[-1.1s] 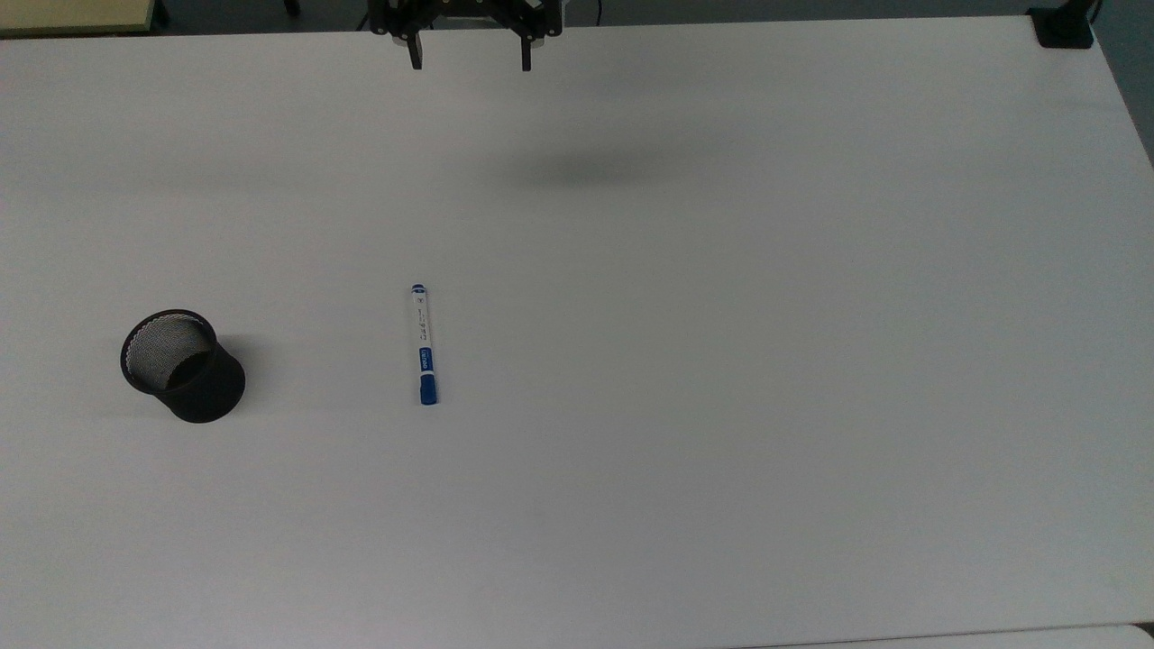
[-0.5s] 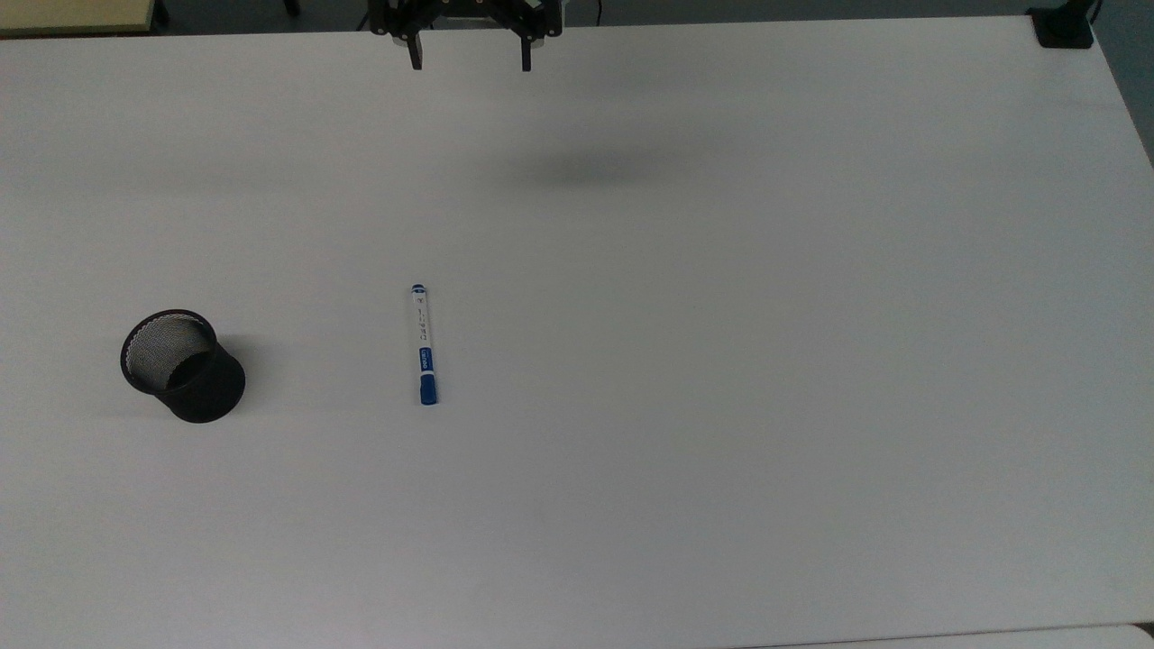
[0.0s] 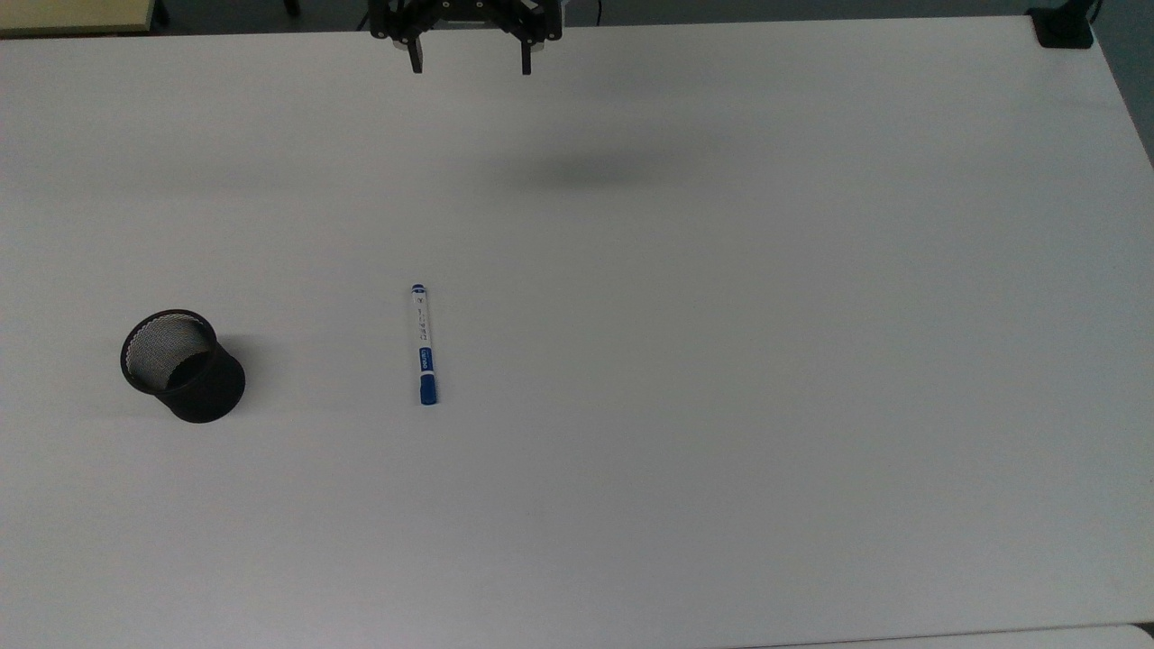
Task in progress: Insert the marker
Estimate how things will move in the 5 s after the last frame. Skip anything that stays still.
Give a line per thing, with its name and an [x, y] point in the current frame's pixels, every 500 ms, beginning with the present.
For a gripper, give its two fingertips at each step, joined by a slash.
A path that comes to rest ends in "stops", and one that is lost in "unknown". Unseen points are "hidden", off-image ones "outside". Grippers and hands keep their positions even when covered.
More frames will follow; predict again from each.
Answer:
blue and white marker: [424, 344] [424, 344] [424, 344] [424, 344] [424, 344] [423, 344] [420, 345] [393, 356] [267, 350] [142, 357] [136, 360]
gripper: [421, 66]/[520, 67] [420, 122]/[518, 123] [390, 223]/[484, 227] [373, 310]/[461, 316] [374, 360]/[449, 365] [395, 375]/[440, 377] [413, 378]/[431, 379] [384, 392]/[400, 394] [241, 378]/[258, 383] [104, 375]/[120, 383] [98, 379]/[115, 387]

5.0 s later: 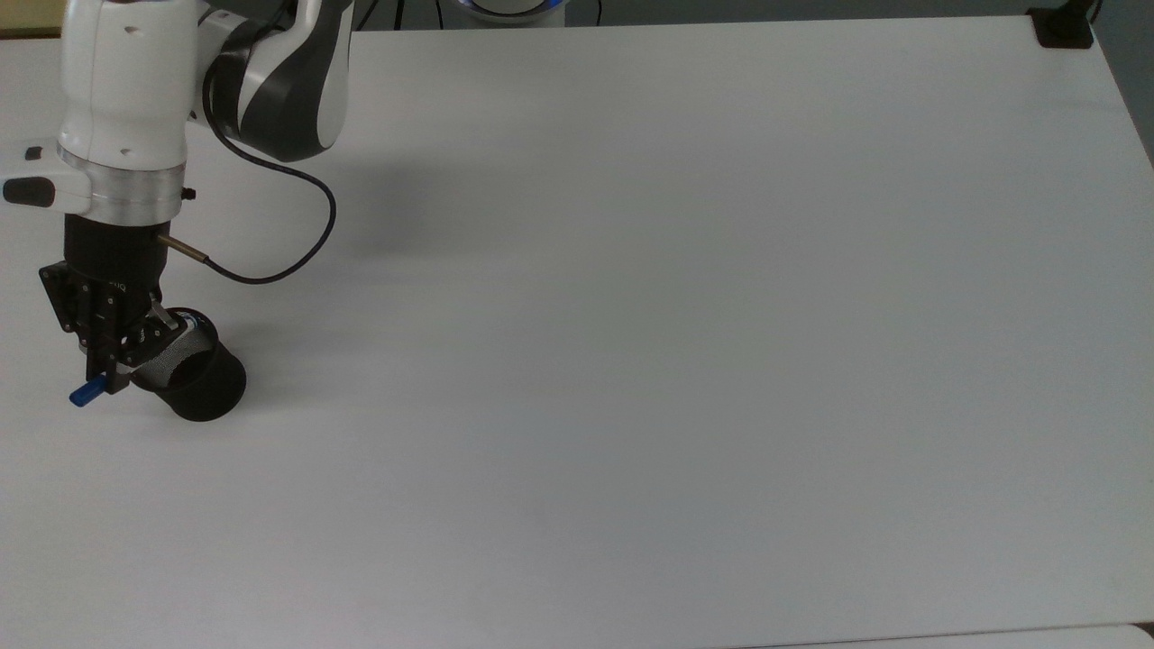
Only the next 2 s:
blue and white marker: [135, 361] [169, 368] stops
gripper: [100, 380]/[117, 389] [84, 367]/[138, 397] [165, 378]/[252, 412] [328, 261]/[427, 284] [424, 103]/[525, 117]

